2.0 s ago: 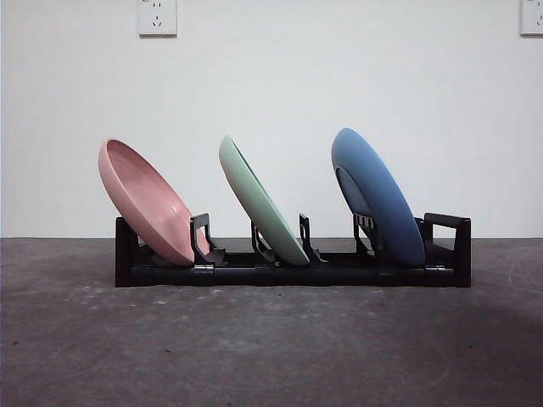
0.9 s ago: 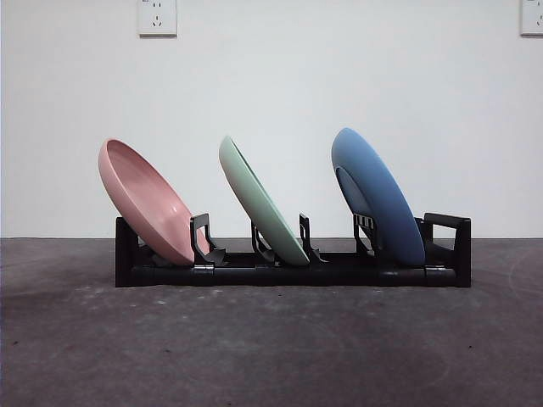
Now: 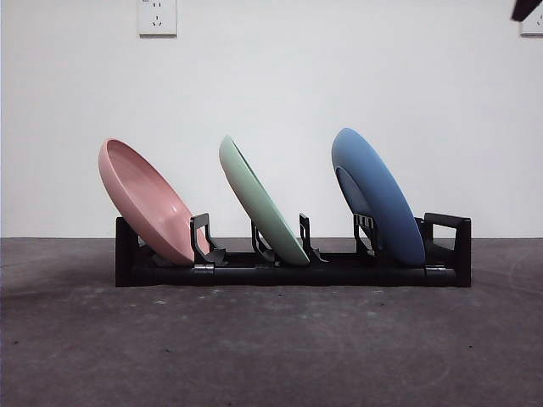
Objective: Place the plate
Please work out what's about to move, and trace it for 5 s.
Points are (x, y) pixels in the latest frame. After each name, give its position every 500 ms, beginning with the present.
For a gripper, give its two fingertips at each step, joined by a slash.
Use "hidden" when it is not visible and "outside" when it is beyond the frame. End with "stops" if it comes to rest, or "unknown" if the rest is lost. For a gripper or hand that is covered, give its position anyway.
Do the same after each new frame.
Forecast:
blue plate: (378, 197) (378, 197) (378, 197) (376, 195) (372, 109) (372, 46) (384, 45) (375, 108) (357, 235) (301, 318) (278, 329)
right gripper: (514, 19)/(541, 42) (397, 58)/(441, 85) (344, 112)/(375, 127) (331, 137)/(345, 141) (334, 48)/(342, 47) outside outside (317, 88)/(326, 80) (293, 232)/(302, 219) (234, 351)/(244, 333) (219, 387)/(231, 364)

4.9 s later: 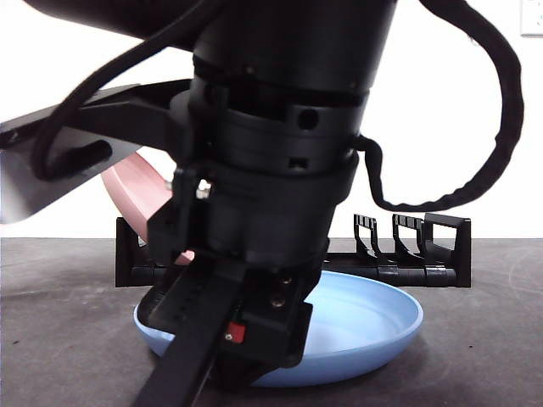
pink plate: (153, 203) (153, 203) (153, 203) (153, 203) (153, 203) (153, 203) (153, 203) (152, 201) (150, 194) (150, 174) (150, 111)
left gripper: outside outside outside outside (84, 79)/(144, 82) (92, 123)/(144, 134) (102, 138)/(137, 148) (104, 140)/(125, 146) (110, 137)/(121, 142) (115, 119)/(122, 124) (107, 60)/(113, 65)
right gripper: (227, 390)/(237, 370) (162, 358)/(196, 315) (349, 29)/(383, 29) (496, 59)/(528, 58) (494, 57)/(525, 57) (484, 55)/(515, 56) stops

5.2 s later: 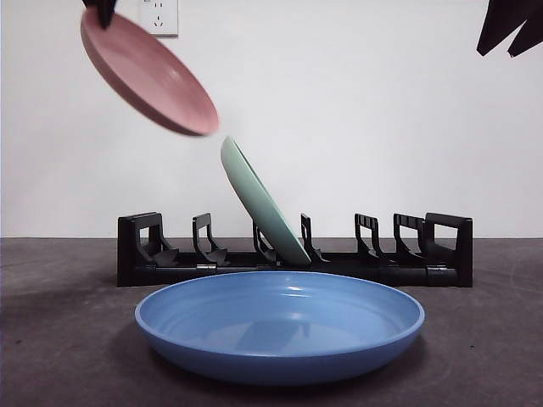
pink plate: (149, 72) (165, 9) (151, 68) (187, 193) (246, 261) (256, 297) (274, 315) stops
left gripper: (98, 23)/(104, 28) outside (59, 31)/(72, 31) (64, 166)/(80, 165) (115, 241)/(128, 239) (122, 277)/(143, 272) (120, 260)/(177, 235) outside outside outside outside
right gripper: (481, 55)/(512, 56) (481, 55)/(512, 56) (482, 57)/(514, 59) (484, 59)/(515, 61) (483, 59)/(514, 61) (477, 58)/(508, 60) (474, 58)/(506, 60) (409, 54)/(441, 65) (307, 55)/(337, 77) (224, 81)/(252, 109) (211, 122)/(239, 147)

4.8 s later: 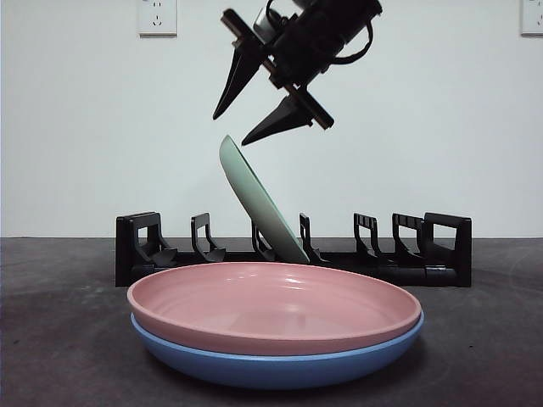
green plate: (261, 202) (261, 202) (261, 202) (257, 173) (265, 111) (304, 81) (301, 130) (305, 200) (293, 237) (275, 284) (278, 295)
right gripper: (214, 119)/(242, 145) (207, 127)/(235, 151) (211, 147)/(231, 155) (217, 113)/(227, 114) (225, 49)/(235, 47) (245, 30)/(254, 27) (231, 88)/(240, 80) (243, 187)/(252, 175) (231, 235)/(240, 222) (219, 304)/(229, 287) (186, 290)/(239, 248)

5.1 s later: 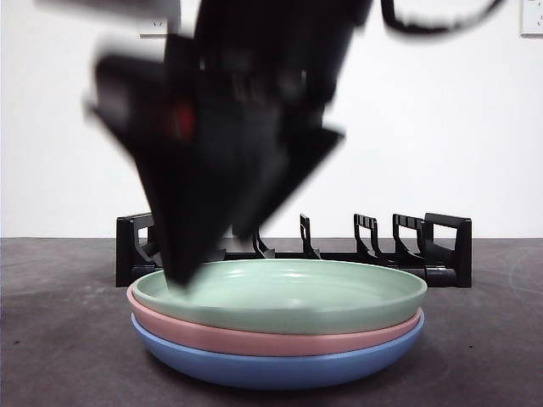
right gripper: (180, 287)/(241, 240) (305, 59)/(356, 50) (456, 100)/(497, 82) (511, 88)/(541, 75) (512, 87)/(541, 75) (509, 83)/(541, 71) (507, 77)/(541, 66) (512, 75)/(541, 64) outside outside outside

